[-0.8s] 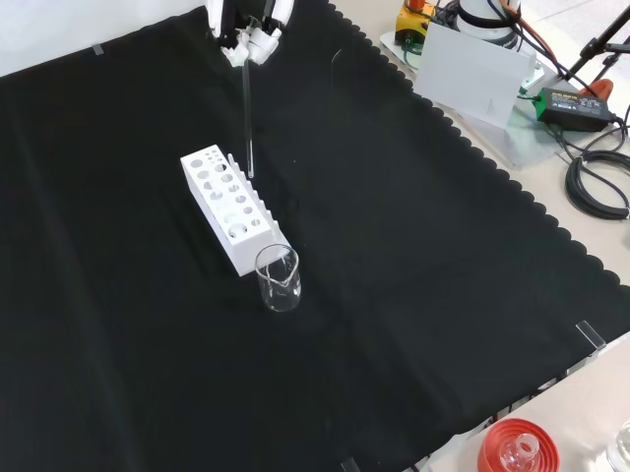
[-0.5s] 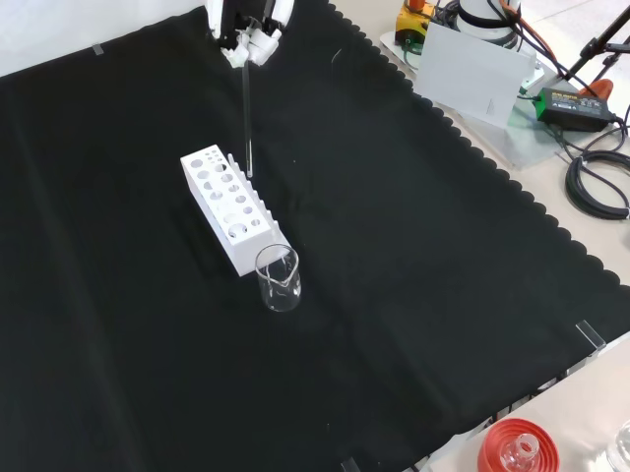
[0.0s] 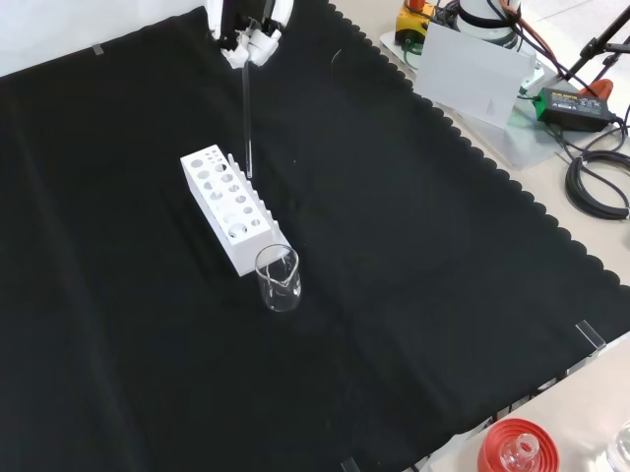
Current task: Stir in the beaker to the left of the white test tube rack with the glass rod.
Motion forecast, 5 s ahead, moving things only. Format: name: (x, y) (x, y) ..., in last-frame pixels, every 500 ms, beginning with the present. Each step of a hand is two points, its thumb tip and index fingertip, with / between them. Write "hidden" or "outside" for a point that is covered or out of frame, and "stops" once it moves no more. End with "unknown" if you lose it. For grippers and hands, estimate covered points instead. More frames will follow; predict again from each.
glass rod: (247, 109) (255, 124) (262, 139) (272, 155) (272, 169) (277, 192) (276, 206) (272, 218) (281, 229) (276, 241) (261, 233)
five-fingered robot hand: (252, 55)/(240, 62) (261, 69)/(249, 77) (269, 83)/(257, 91) (279, 98)/(267, 108) (280, 116)/(269, 127) (282, 137)/(273, 148) (280, 154)/(270, 167) (275, 169)/(266, 183) (283, 183)/(276, 197) (279, 196)/(271, 209) (259, 186)/(252, 200)

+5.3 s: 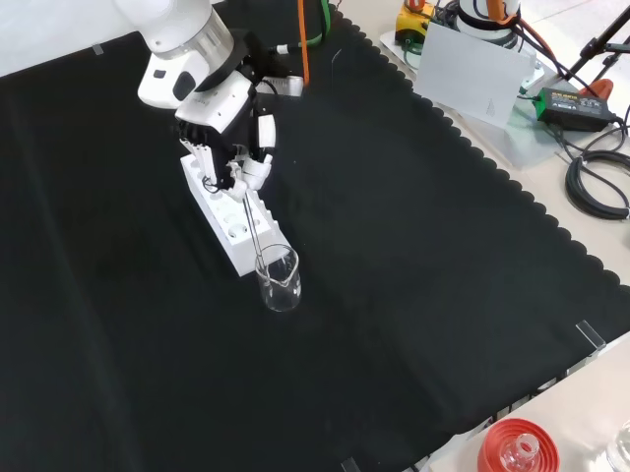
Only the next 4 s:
glass rod: (253, 228) (260, 221) (275, 228) (281, 238) (275, 236) (267, 226) (273, 224) (287, 232) (289, 234)
five-fingered robot hand: (248, 181)/(240, 195) (258, 172)/(250, 186) (277, 181)/(270, 195) (283, 193)/(276, 208) (276, 191)/(269, 206) (268, 180)/(260, 194) (274, 178)/(267, 192) (290, 186)/(282, 201) (295, 187)/(287, 202)

